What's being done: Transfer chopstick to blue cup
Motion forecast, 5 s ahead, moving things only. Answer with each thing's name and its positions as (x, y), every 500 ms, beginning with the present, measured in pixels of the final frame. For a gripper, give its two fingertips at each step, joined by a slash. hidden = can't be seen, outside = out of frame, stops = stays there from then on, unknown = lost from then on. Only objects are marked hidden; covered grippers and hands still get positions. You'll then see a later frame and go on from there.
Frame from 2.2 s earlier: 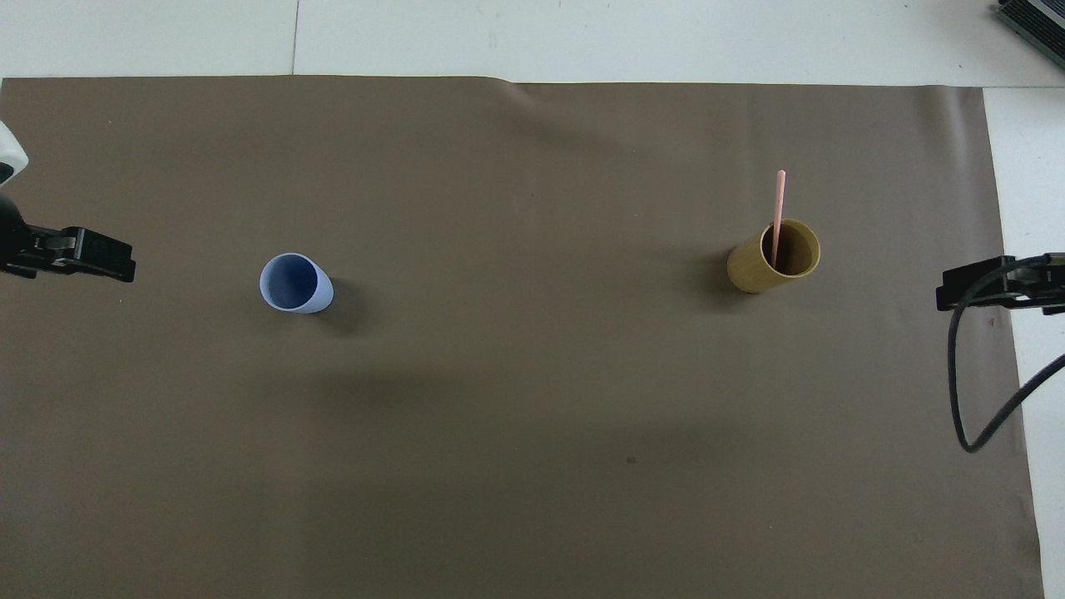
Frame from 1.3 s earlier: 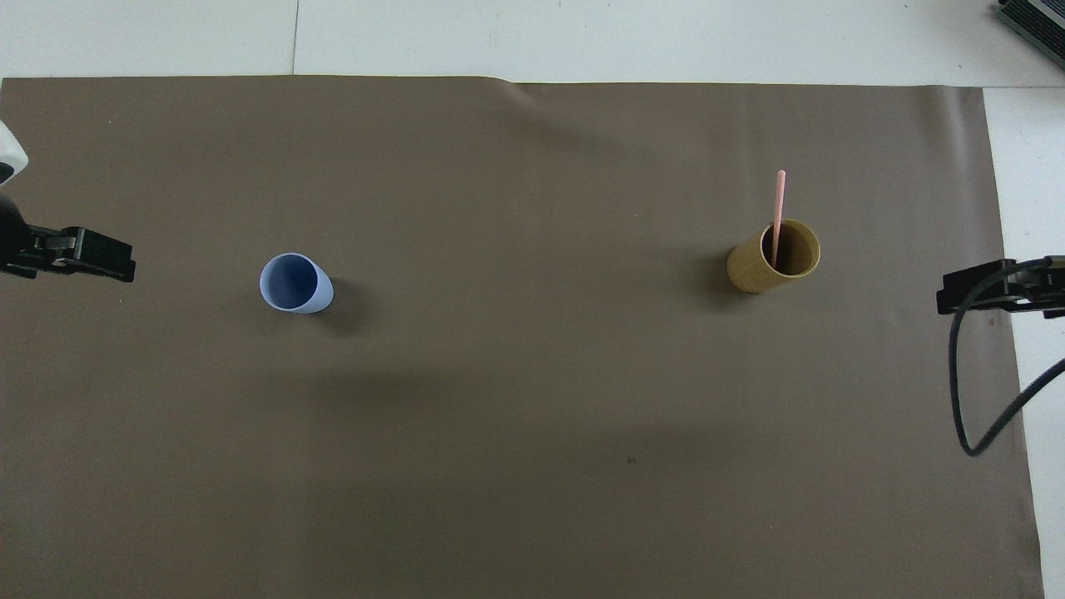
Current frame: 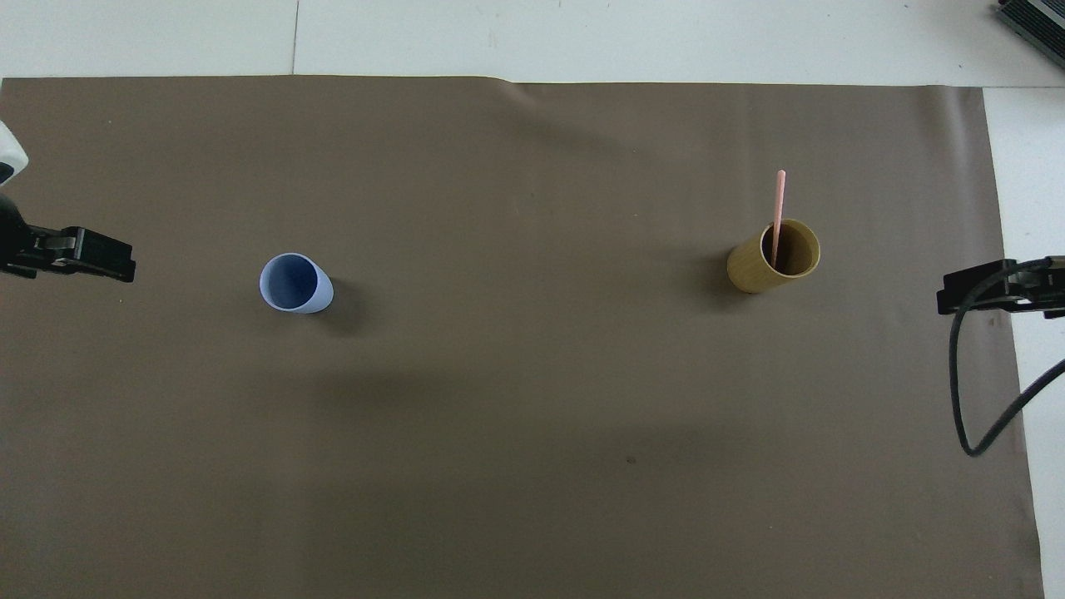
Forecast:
robot's right gripper: (1046, 307)/(945, 303) (1045, 307)/(945, 303) (1037, 300)/(937, 298) (1021, 263)/(924, 262) (985, 212)/(894, 211) (920, 176)/(835, 182) (864, 158)/(787, 167) (839, 154)/(771, 169) (828, 165)/(763, 180) (824, 169)/(754, 183) (810, 171)/(761, 182)

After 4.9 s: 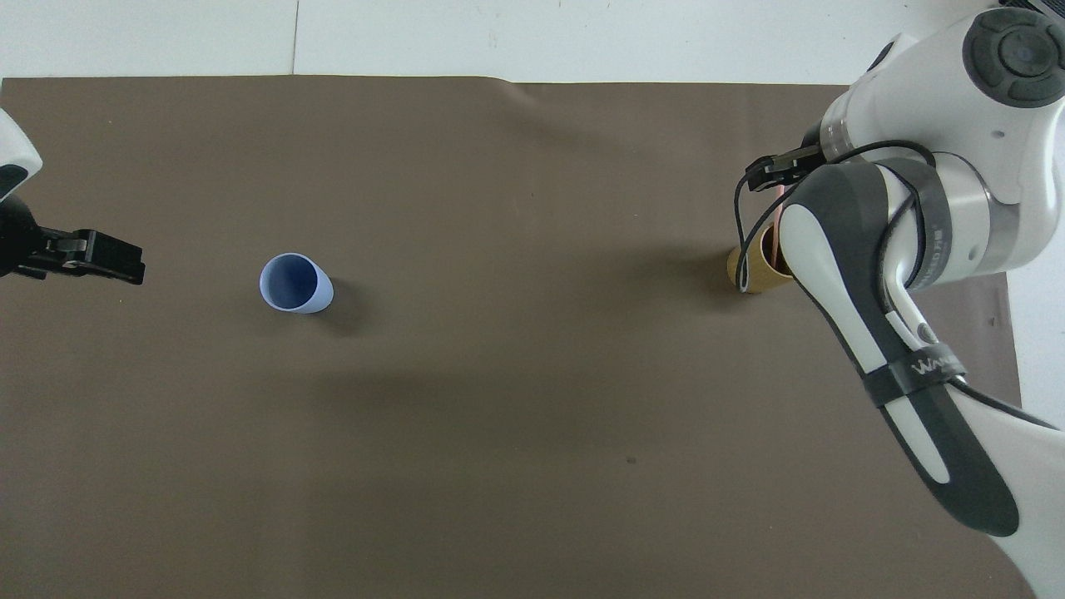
pink chopstick: (777, 225) (774, 225) (774, 225) (785, 222) (816, 226) (847, 241) (870, 226) (875, 220) (873, 221) (870, 221) (823, 215)
blue cup: (296, 283) (296, 283) (296, 283) (296, 283) (296, 280) (312, 264) (394, 244) (515, 284) (564, 294) stops
robot's left gripper: (132, 272)/(40, 268) (172, 248)/(90, 247) (277, 272)/(208, 277) (284, 281)/(220, 288) (271, 285)/(252, 287) (279, 247)/(275, 247) (451, 276)/(447, 276) (526, 285)/(523, 285) (536, 294)/(533, 294) (554, 284)/(506, 292) (425, 237)/(350, 246)
robot's right gripper: (815, 170)/(758, 182) (786, 177)/(780, 178) (787, 175)/(781, 176) (808, 156)/(801, 158) (847, 165)/(839, 167) (908, 181)/(899, 183) (933, 162)/(925, 163) (932, 165)/(924, 165) (931, 165)/(923, 166) (924, 165)/(916, 166) (890, 158)/(881, 158)

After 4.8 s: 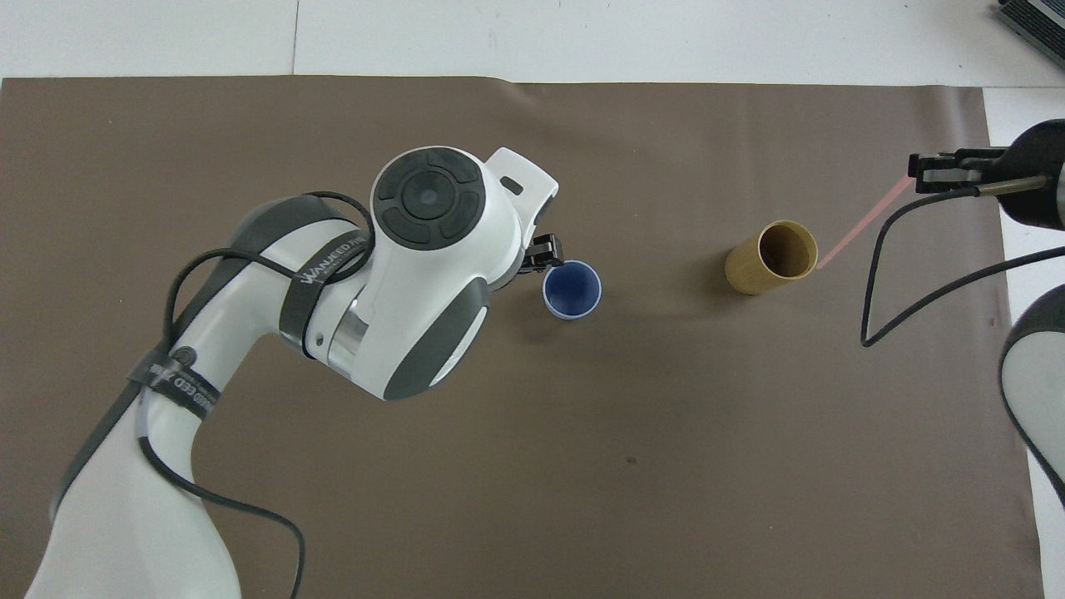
pink chopstick: (867, 220) (765, 208) (646, 236) (589, 258) hidden (577, 270) (581, 262) stops
robot's left gripper: (519, 256)/(449, 268) (298, 245)/(219, 248) (155, 277)/(75, 270) (78, 290)/outside (75, 325)/outside stops
robot's right gripper: (922, 163)/(914, 164) (821, 155)/(813, 155) (682, 165)/(673, 166) (618, 185)/(611, 187) (592, 214)/(585, 216) (591, 235)/(583, 237) (615, 231)/(563, 248) (671, 231)/(593, 244) (819, 265)/(736, 256) (975, 260)/(895, 238) (1024, 257)/(930, 234)

